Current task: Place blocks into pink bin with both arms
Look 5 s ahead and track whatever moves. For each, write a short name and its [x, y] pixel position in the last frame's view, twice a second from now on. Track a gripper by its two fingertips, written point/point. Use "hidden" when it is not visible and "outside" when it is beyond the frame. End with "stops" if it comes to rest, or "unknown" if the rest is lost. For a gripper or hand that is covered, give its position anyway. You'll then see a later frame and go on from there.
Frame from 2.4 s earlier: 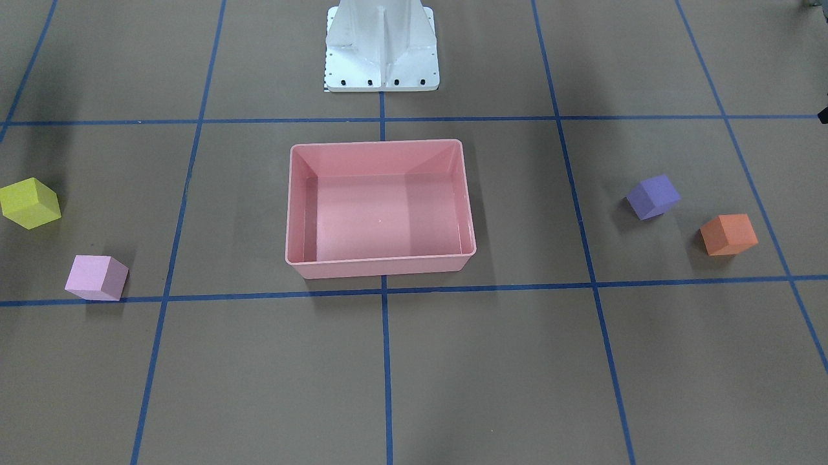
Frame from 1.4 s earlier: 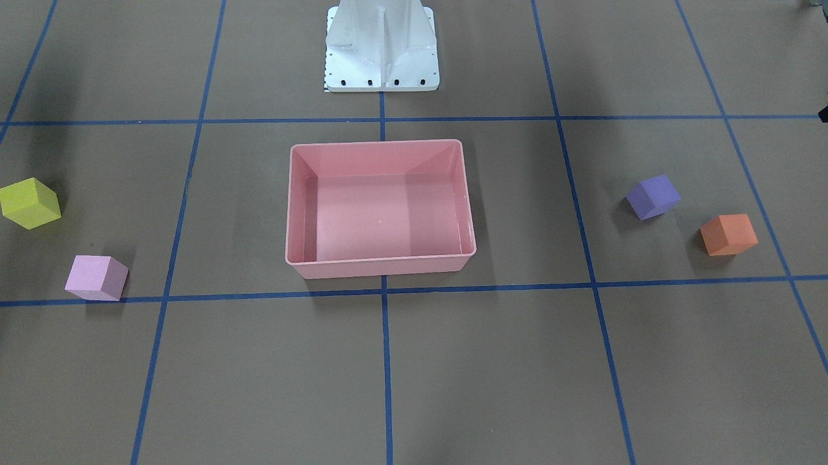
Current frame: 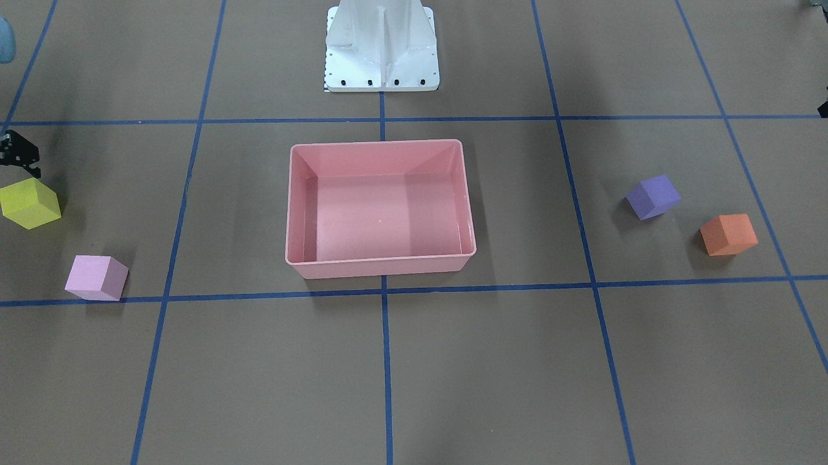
yellow block: [30, 203] [30, 203] [33, 203] [63, 202] [93, 202] [164, 198] [288, 190] [321, 197] [355, 204] [367, 207] [367, 207]
robot's left gripper: outside/[823, 115] outside/[822, 112] outside/[822, 111] outside/[822, 110] outside/[821, 111] outside/[821, 112] outside/[821, 113] outside/[822, 115] outside/[822, 115] outside/[821, 117] outside/[790, 132]
robot's right gripper: [37, 175]/outside [40, 186]/outside [48, 191]/outside [48, 197]/[14, 207] [60, 191]/[28, 200] [205, 193]/[175, 198] [355, 181]/[326, 183] [375, 185]/[346, 186] [374, 188]/[329, 188] [272, 237]/[224, 231] [164, 262]/[114, 254]

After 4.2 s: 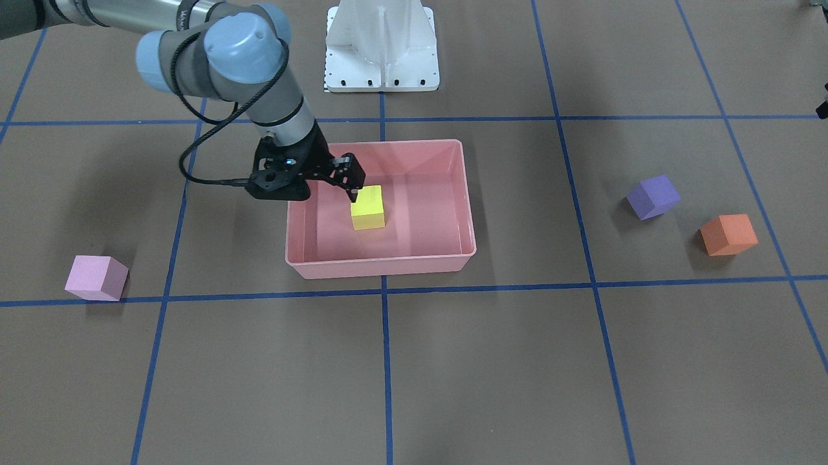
purple block: [653, 198] [653, 198] [653, 198] [653, 198] [653, 198] [653, 198] [649, 197] [573, 185] [497, 174] [442, 170] [422, 180]
robot's left gripper: outside/[821, 115] outside/[818, 118] [803, 148]/[757, 146] [721, 170]/[680, 177] [691, 187]/[653, 197] [680, 189]/[643, 199] [668, 193]/[641, 201] [618, 180]/[595, 185] [516, 158]/[489, 164] [446, 163]/[420, 170] [434, 173]/[409, 181]
robot's right gripper: [353, 199]/[308, 197] [221, 253]/[172, 246] [140, 263]/[89, 256] [102, 262]/[49, 256] [98, 261]/[45, 255] [97, 261]/[44, 255] [96, 261]/[43, 255] [89, 263]/[35, 257] [78, 267]/[25, 261] [77, 270]/[24, 263] [89, 279]/[38, 274]

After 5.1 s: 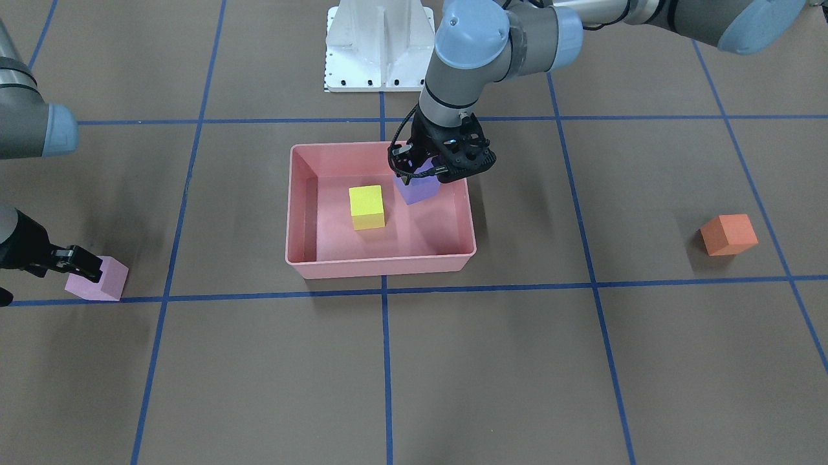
light pink block: [97, 278] [97, 278] [99, 277] [120, 273] [164, 260] [290, 215] [316, 205] [324, 205] [324, 219] stops
purple block: [417, 182] [418, 197] [419, 211] stops
robot's left gripper: [433, 174]/[408, 182] [434, 175]/[407, 183] [438, 173]/[403, 183] [498, 166]/[458, 172] [651, 179]/[607, 178] [767, 215]/[720, 211] [796, 229]/[749, 226] [798, 230]/[752, 230] [798, 232]/[753, 236] [783, 238]/[742, 243] [762, 233]/[722, 236]
robot's right gripper: [95, 278]/[45, 273] [112, 272]/[62, 269] [119, 277]/[71, 275] [120, 279]/[89, 278] [185, 256]/[154, 253] [311, 214]/[282, 209] [346, 200]/[317, 196] [338, 203]/[310, 199] [338, 205]/[299, 197] [333, 208]/[288, 200] [324, 214]/[278, 205]

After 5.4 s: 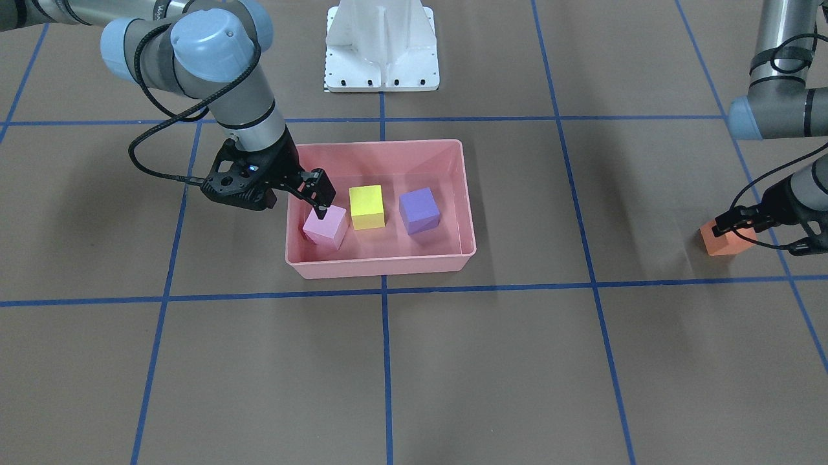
orange block: [728, 235] [724, 237] [636, 219] [540, 198] [437, 177] [404, 173] [404, 178] stops
robot's left gripper: [756, 229]/[717, 233] [743, 229]/[709, 232] [684, 224]/[660, 227] [530, 185]/[506, 189] [433, 164]/[408, 167] [418, 153]/[387, 157] [453, 163]/[411, 169] [624, 171]/[580, 167] [817, 175]/[765, 165] outside outside
robot's right gripper: [321, 216]/[275, 206] [302, 216]/[255, 205] [229, 214]/[178, 205] [177, 218]/[124, 211] [157, 220]/[102, 214] [156, 222]/[102, 217] [138, 223]/[82, 218] [40, 212]/outside outside outside outside

